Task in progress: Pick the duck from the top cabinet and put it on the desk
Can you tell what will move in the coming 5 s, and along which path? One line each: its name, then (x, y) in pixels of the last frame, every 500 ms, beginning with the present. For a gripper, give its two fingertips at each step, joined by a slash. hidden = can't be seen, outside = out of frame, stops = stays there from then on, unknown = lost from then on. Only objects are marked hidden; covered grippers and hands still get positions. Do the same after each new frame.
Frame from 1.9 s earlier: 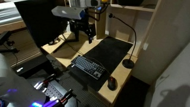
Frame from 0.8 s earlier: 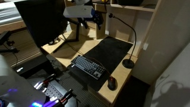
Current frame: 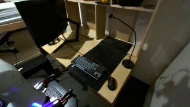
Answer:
gripper: outside outside (87, 1)/(77, 2) outside outside outside outside outside (108, 0)/(102, 0) outside outside

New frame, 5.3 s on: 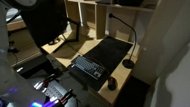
yellow rubber duck: hidden hidden (92, 28) (95, 33) (94, 37) (93, 37) hidden hidden hidden hidden hidden
gripper: outside outside (91, 22)/(89, 21) (97, 35)/(95, 34) (96, 38)/(94, 37) (95, 38)/(93, 37) (97, 33)/(94, 32) (95, 33)/(92, 33) (97, 33)/(94, 33) (95, 34)/(93, 34) (97, 31)/(94, 31)

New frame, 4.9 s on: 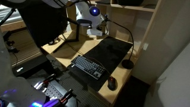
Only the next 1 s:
gripper: (96, 32)/(94, 31) (99, 31)/(93, 30) (102, 29)/(94, 29)

